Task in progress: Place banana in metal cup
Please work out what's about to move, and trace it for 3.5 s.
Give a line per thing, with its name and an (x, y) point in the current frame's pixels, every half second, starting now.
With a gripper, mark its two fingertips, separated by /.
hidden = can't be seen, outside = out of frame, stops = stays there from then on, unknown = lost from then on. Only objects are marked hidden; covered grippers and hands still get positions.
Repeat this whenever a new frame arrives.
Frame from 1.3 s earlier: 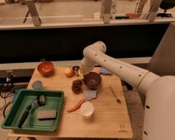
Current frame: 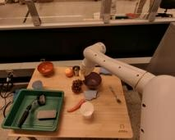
peeled yellow banana: (82, 73) (82, 71) (81, 67) (79, 65) (77, 64) (76, 64) stops
robot's right gripper: (83, 75)/(82, 74) (84, 73)/(83, 73) (82, 71)/(81, 70) (81, 68)/(80, 67) (79, 66)/(78, 66) (78, 67)/(77, 66) (79, 68)/(75, 65) (82, 70)/(71, 63)

